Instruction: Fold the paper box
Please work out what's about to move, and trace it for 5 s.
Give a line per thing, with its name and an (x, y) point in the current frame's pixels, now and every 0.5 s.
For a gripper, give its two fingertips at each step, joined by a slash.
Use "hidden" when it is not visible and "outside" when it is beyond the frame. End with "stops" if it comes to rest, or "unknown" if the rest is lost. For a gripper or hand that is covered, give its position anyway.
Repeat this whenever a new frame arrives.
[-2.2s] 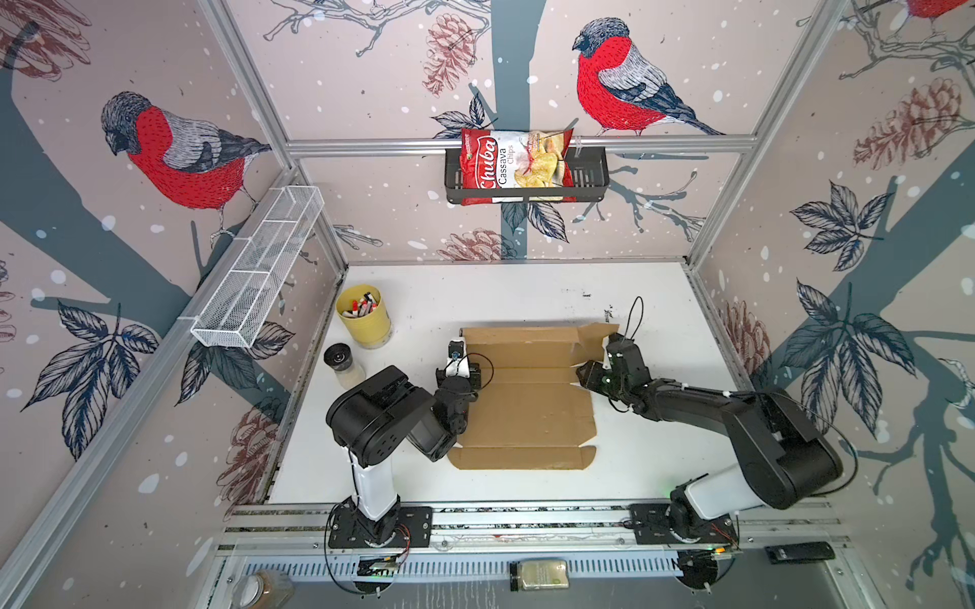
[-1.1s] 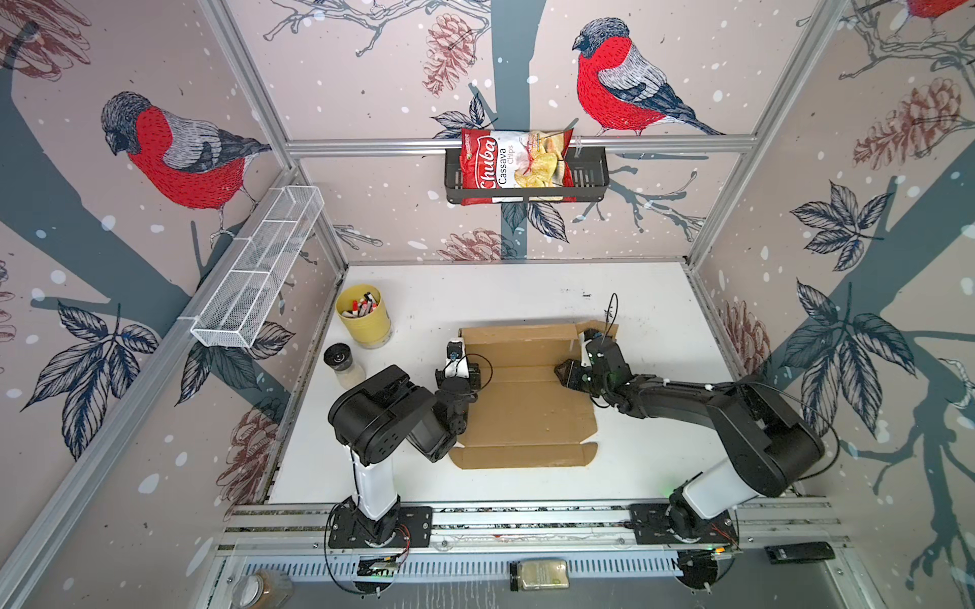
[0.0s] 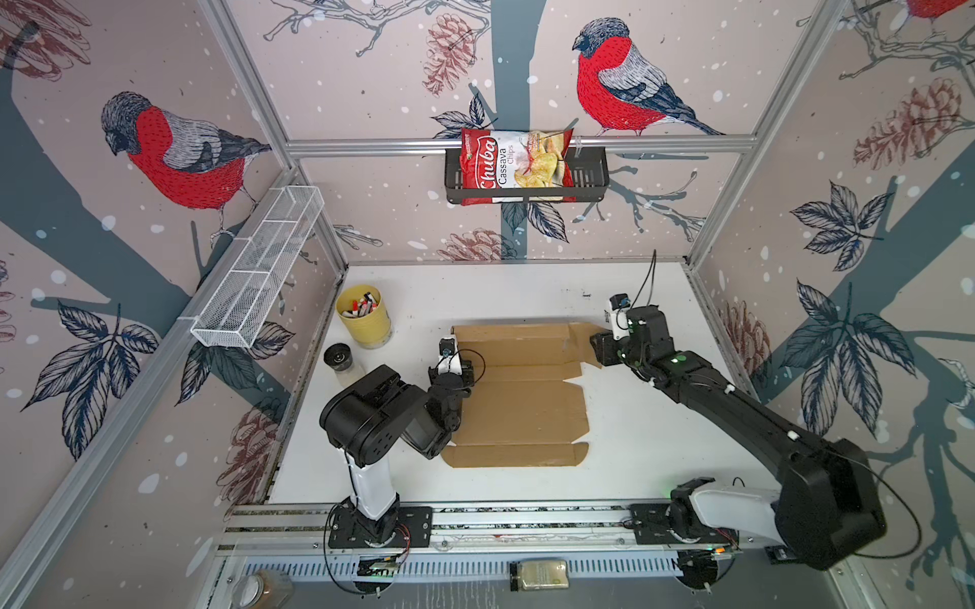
robot's right gripper: (591, 339)/(610, 336) (592, 344)/(605, 338) (593, 342)/(595, 341) (583, 356)/(584, 355) (575, 363)/(576, 363) (565, 360)/(576, 356) (564, 352)/(581, 344) (577, 338)/(595, 333) (623, 312)/(641, 319) (597, 340)/(613, 343) (581, 355)/(599, 352)

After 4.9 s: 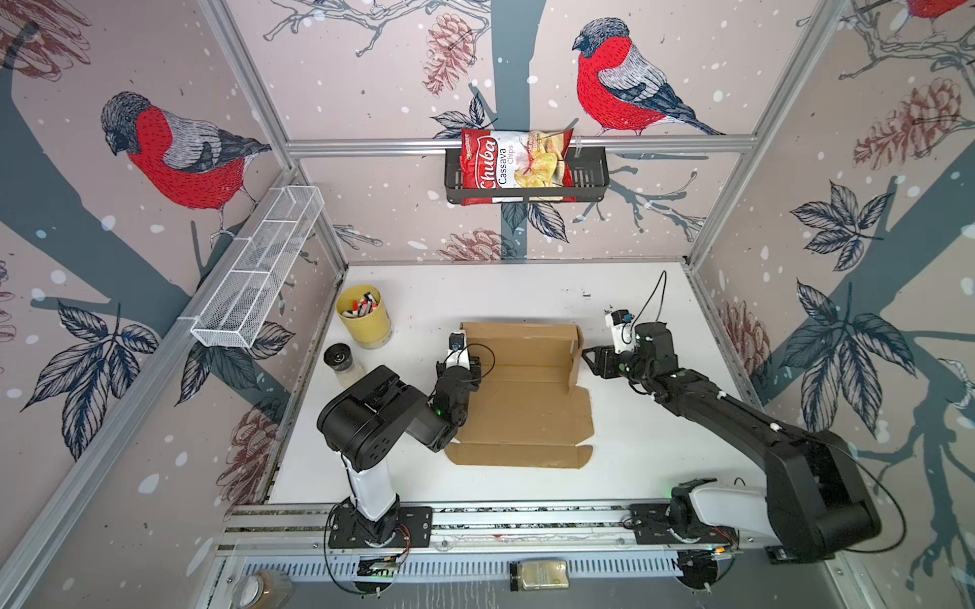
robot's right gripper: (582, 353)/(599, 351) (581, 365)/(597, 361) (570, 364)/(587, 359) (565, 348)/(581, 342) (576, 332)/(582, 331) (578, 335)/(592, 335) (577, 350)/(596, 349) (581, 347)/(588, 347) (571, 354)/(595, 351) (585, 329)/(605, 334) (576, 332)/(587, 340)

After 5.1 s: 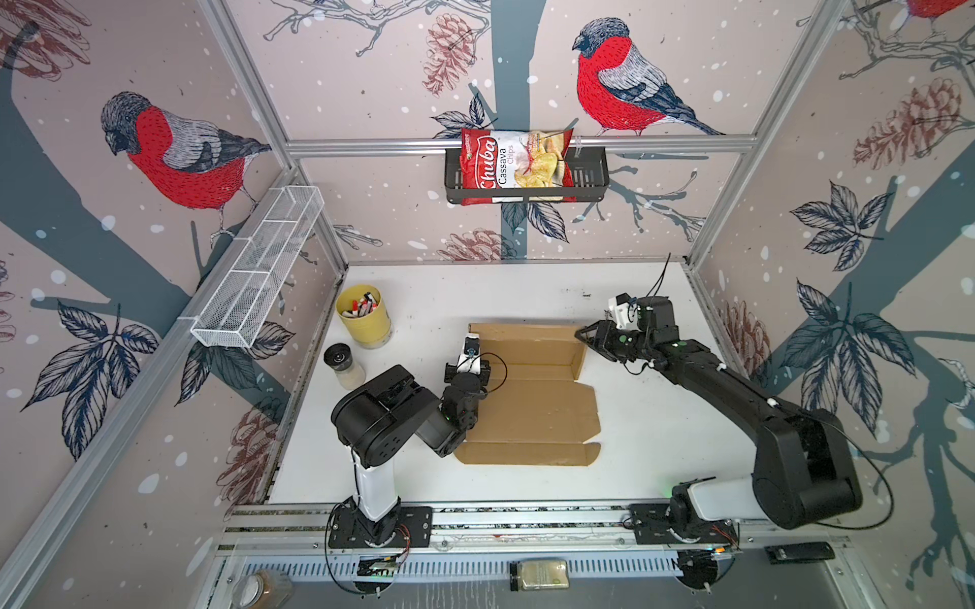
brown cardboard box: (529, 393) (529, 391) (528, 385) (525, 384) (523, 380) (529, 376) (541, 370) (527, 382) (502, 387) stops
robot's left gripper: (468, 343)/(469, 343) (467, 342)/(469, 342) (475, 327)/(476, 327) (486, 325)/(487, 325) (488, 329)/(491, 331) (488, 328)/(501, 338) (510, 301)/(528, 315) (489, 278)/(513, 289) (447, 286)/(476, 292) (435, 284)/(465, 287) (435, 286)/(464, 288)
robot's right gripper: (576, 335)/(585, 341) (586, 325)/(599, 334) (601, 330)/(617, 338) (612, 312)/(627, 321) (580, 327)/(597, 334) (567, 345)/(587, 348) (569, 358)/(588, 362) (558, 390)/(577, 396) (536, 368)/(560, 365) (515, 338)/(533, 322) (495, 348)/(505, 329)

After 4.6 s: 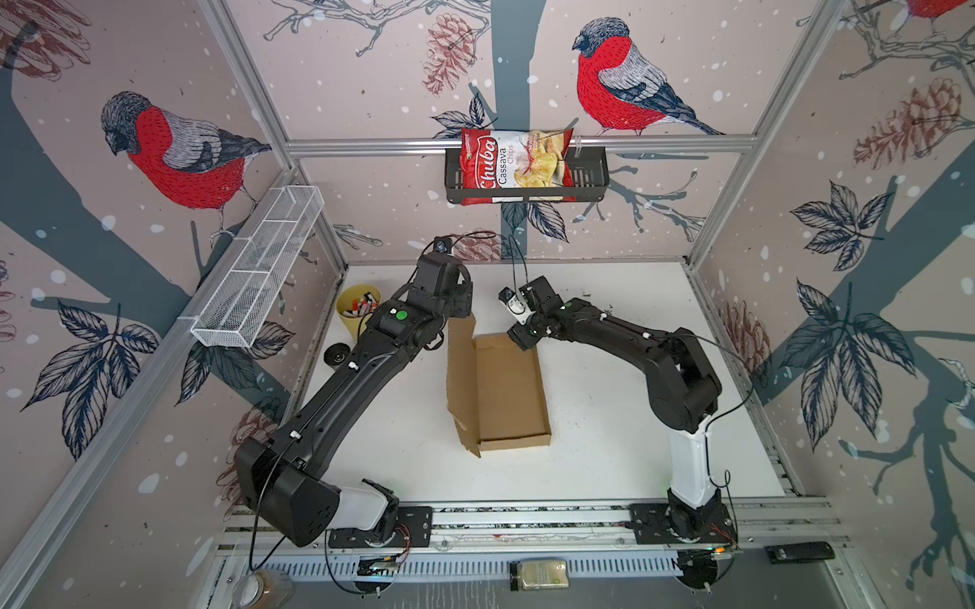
brown cardboard box: (497, 387) (495, 387) (474, 364) (495, 340) (521, 327) stops
robot's left gripper: (433, 284)/(463, 287) (435, 286)/(464, 289) (440, 286)/(468, 288) (441, 286)/(469, 289) (438, 290)/(466, 292) (423, 304)/(454, 304) (430, 303)/(456, 309) (436, 291)/(458, 303) (447, 284)/(464, 296) (462, 292)/(472, 299) (473, 297)/(475, 298)
robot's right gripper: (510, 337)/(526, 321) (497, 348)/(506, 331) (511, 337)/(515, 332) (548, 349)/(553, 347) (578, 367)/(583, 366) (567, 353)/(587, 354) (584, 319)/(609, 316) (588, 284)/(609, 274) (578, 294)/(594, 282) (576, 294)/(586, 286) (576, 295)/(580, 293)

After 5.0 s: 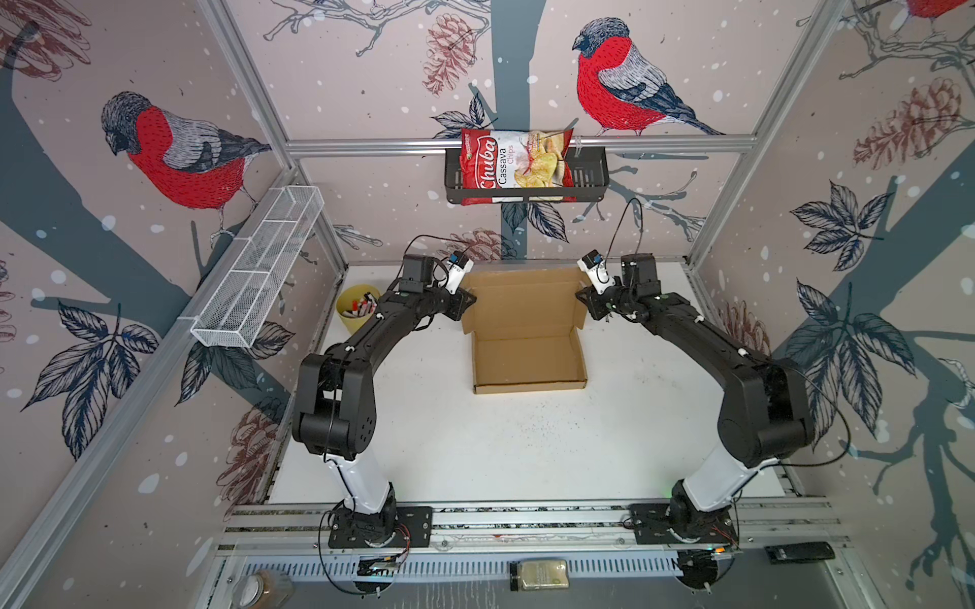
brown cardboard box: (527, 329) (528, 333) (527, 335) (527, 336) (527, 338) (527, 339) (528, 342) (531, 347) (532, 354) (534, 359) (537, 362)
robot's left gripper: (473, 297)/(475, 298) (475, 299)/(475, 300) (476, 298)/(479, 299) (474, 301)/(478, 301) (471, 304)/(476, 305) (469, 308)/(471, 309) (471, 313)/(472, 313) (477, 316)/(477, 316) (477, 322)/(478, 322) (478, 330)/(478, 330) (482, 343)/(483, 343)
robot's right gripper: (576, 295)/(580, 293) (579, 296)/(581, 295) (583, 299)/(585, 298) (580, 301)/(582, 301) (579, 301)/(580, 300) (579, 301)/(580, 301) (579, 303)/(580, 303) (585, 313)/(586, 312) (586, 320)/(587, 320) (587, 325)/(588, 325) (590, 335)/(591, 335)

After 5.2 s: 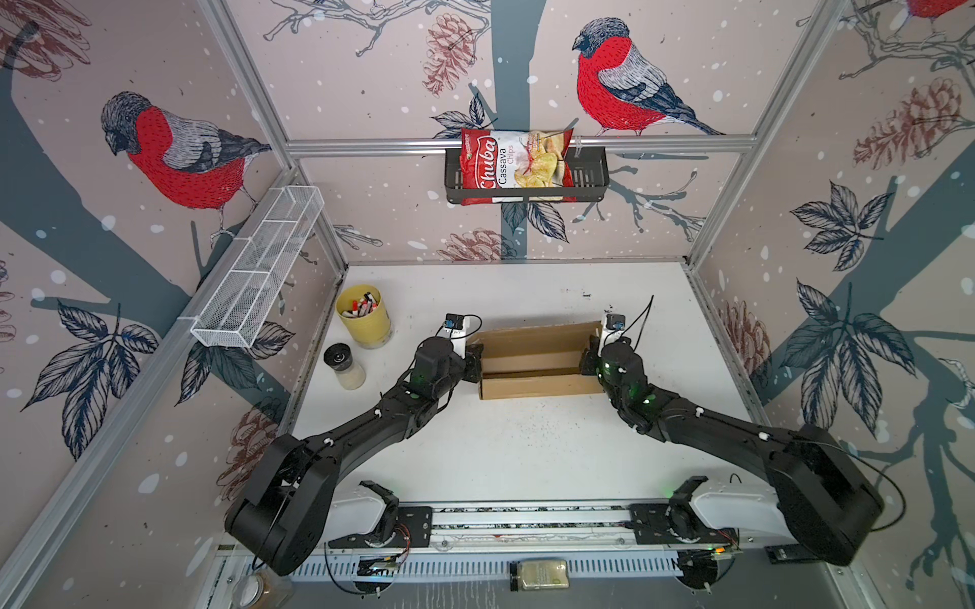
brown cardboard box: (538, 361) (542, 359) (549, 365) (556, 371) (558, 376) (553, 381) (548, 384) (545, 383) stops
robot's left gripper: (482, 346)/(482, 346) (486, 339)/(486, 339) (499, 334)/(499, 335) (502, 346)/(503, 346) (503, 348)/(503, 349) (494, 347)/(495, 347) (489, 351)/(490, 351) (487, 353)/(488, 354) (483, 355)/(487, 357) (478, 355)/(492, 364) (471, 380)/(490, 390)
robot's right gripper: (591, 338)/(592, 338) (595, 334)/(596, 334) (607, 330)/(608, 330) (609, 337)/(616, 339) (599, 345)/(618, 346) (592, 358)/(617, 357) (596, 360)/(619, 360) (603, 344)/(624, 350) (597, 346)/(619, 354) (589, 359)/(610, 367) (588, 359)/(608, 367)

